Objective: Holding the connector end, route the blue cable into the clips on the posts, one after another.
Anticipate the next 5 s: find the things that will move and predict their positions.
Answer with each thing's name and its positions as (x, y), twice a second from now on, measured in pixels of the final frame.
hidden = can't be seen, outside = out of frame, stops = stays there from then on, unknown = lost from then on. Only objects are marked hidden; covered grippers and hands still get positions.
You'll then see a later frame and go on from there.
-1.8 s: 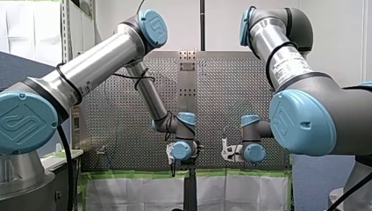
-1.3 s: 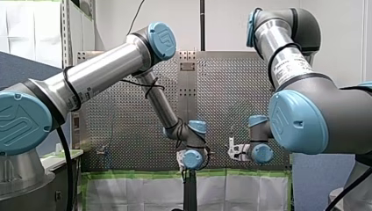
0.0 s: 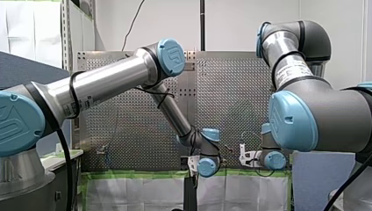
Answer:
robot's left gripper: (218, 157) (219, 155) (223, 158) (224, 151) (226, 154) (225, 154) (224, 153) (227, 152) (225, 157) (226, 154) (226, 152)

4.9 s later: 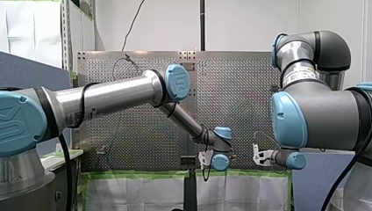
robot's left gripper: (226, 153) (224, 153) (225, 157) (223, 150) (220, 150) (219, 148) (218, 144) (217, 144) (218, 146) (219, 150) (224, 148)
robot's right gripper: (257, 155) (258, 153) (258, 153) (259, 155) (259, 151) (258, 145) (255, 142) stops

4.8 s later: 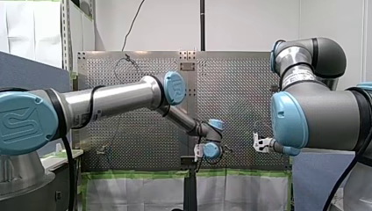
robot's left gripper: (221, 152) (225, 152) (227, 150) (229, 152) (228, 154) (228, 155) (225, 154) (227, 154) (229, 152) (230, 153) (228, 147)

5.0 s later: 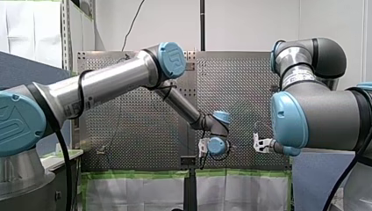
blue cable: (162, 115) (162, 115) (162, 115) (162, 115) (162, 115) (162, 115) (163, 115) (165, 114) (170, 113) (173, 112) (174, 112)
robot's left gripper: (228, 147) (228, 131) (225, 118) (212, 114) (203, 110) (196, 98) (188, 90) (179, 85) (172, 104) (168, 116) (168, 117)
robot's right gripper: (256, 143) (256, 143) (256, 143) (256, 143) (255, 143) (256, 143) (260, 146) (266, 146) (268, 133) (263, 118) (262, 118)

